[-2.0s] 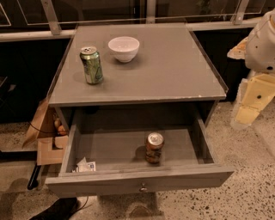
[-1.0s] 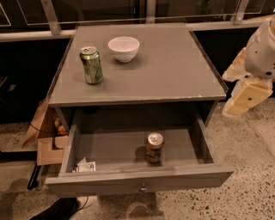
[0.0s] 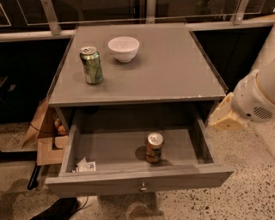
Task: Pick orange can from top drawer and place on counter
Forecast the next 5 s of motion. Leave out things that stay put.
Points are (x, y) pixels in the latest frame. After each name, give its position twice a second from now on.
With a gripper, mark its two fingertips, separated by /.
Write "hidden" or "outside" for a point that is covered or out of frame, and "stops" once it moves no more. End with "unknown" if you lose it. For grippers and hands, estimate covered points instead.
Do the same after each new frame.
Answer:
robot gripper with yellow fingers: (209, 125)/(209, 120) (206, 122)/(206, 118) (202, 126)/(203, 122) (194, 132)/(194, 128) (179, 139)/(180, 135) (169, 143)/(170, 139) (170, 144)/(171, 140) (167, 149)/(172, 136) (164, 155)/(174, 133) (161, 157)/(173, 130) (157, 155)/(169, 130)

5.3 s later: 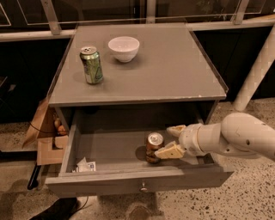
orange can: (154, 148) (154, 148) (154, 148) (152, 149) (151, 150) (151, 146) (154, 128) (154, 123) (154, 110) (156, 92) (157, 78)
robot gripper with yellow fingers: (155, 154)/(167, 130) (151, 154)/(162, 131) (145, 157)/(156, 133) (144, 155)/(153, 135) (143, 155)/(153, 136) (143, 150)/(153, 131) (145, 131)/(156, 112) (144, 126)/(155, 108) (144, 112)/(156, 94) (145, 92)/(157, 77) (146, 77)/(158, 64)

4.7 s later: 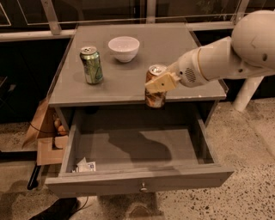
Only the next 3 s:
orange can: (156, 86) (157, 76) (156, 71) (156, 72) stops
robot gripper with yellow fingers: (145, 86)/(158, 71) (146, 76)/(158, 63) (146, 71)/(157, 59) stops

